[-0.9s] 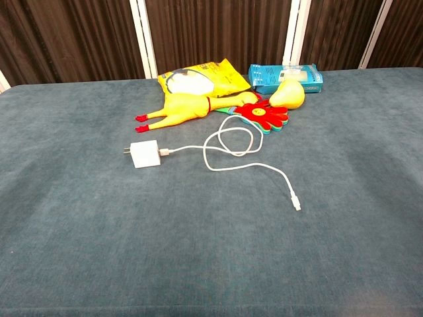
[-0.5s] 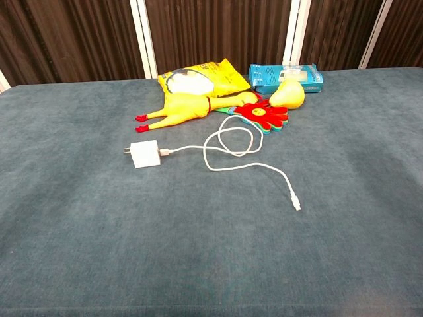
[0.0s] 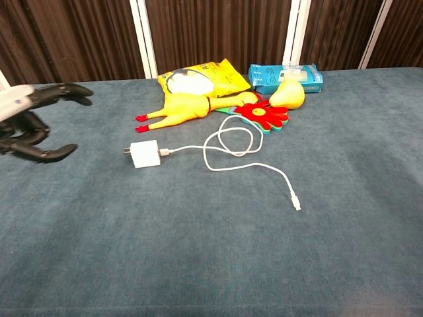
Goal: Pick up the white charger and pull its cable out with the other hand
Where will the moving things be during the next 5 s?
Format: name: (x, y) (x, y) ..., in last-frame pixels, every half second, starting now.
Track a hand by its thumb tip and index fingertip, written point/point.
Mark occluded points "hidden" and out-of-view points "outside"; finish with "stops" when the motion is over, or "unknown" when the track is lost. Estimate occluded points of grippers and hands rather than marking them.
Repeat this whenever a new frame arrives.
white charger block: (145, 154) (145, 154) (145, 154) (145, 154) (145, 154) (152, 156) (125, 147) (112, 139) (118, 138) (121, 138) (122, 135)
white USB cable: (236, 153) (236, 153) (236, 153) (236, 153) (236, 153) (238, 153) (229, 156) (219, 155) stops
left robot hand: (77, 146)/(93, 93) (130, 155)/(142, 111) (149, 162)/(158, 127) (149, 164)/(155, 137) (152, 164)/(154, 140) (159, 164)/(160, 140) (133, 156)/(135, 129) (121, 148)/(124, 120) (127, 147)/(130, 119) (130, 148)/(133, 120) (132, 145)/(135, 116)
right robot hand: outside outside outside outside outside outside (420, 144)/(394, 61) (278, 132)/(267, 88) (197, 134)/(194, 111) (167, 135)/(167, 120) (155, 136)/(156, 123)

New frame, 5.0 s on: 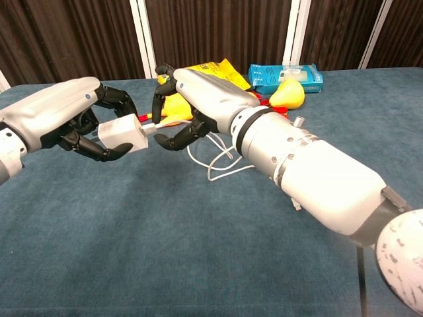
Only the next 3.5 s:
white charger block: (122, 135) (120, 136) (118, 134) (116, 130) (110, 141) (104, 176) (139, 178) (139, 177)
white USB cable: (221, 156) (221, 156) (220, 156) (223, 155) (242, 157) (269, 168) (266, 162) (266, 162)
left robot hand: (132, 145)/(135, 116) (130, 146)/(134, 117) (128, 144)/(132, 115) (126, 142)/(130, 112) (118, 153)/(123, 125) (110, 186)/(116, 162) (100, 175)/(121, 131) outside
right robot hand: (155, 136)/(156, 123) (147, 135)/(150, 125) (143, 131)/(147, 123) (149, 125)/(153, 118) (206, 124)/(209, 117) (263, 158)/(265, 152) (280, 181)/(259, 115) outside

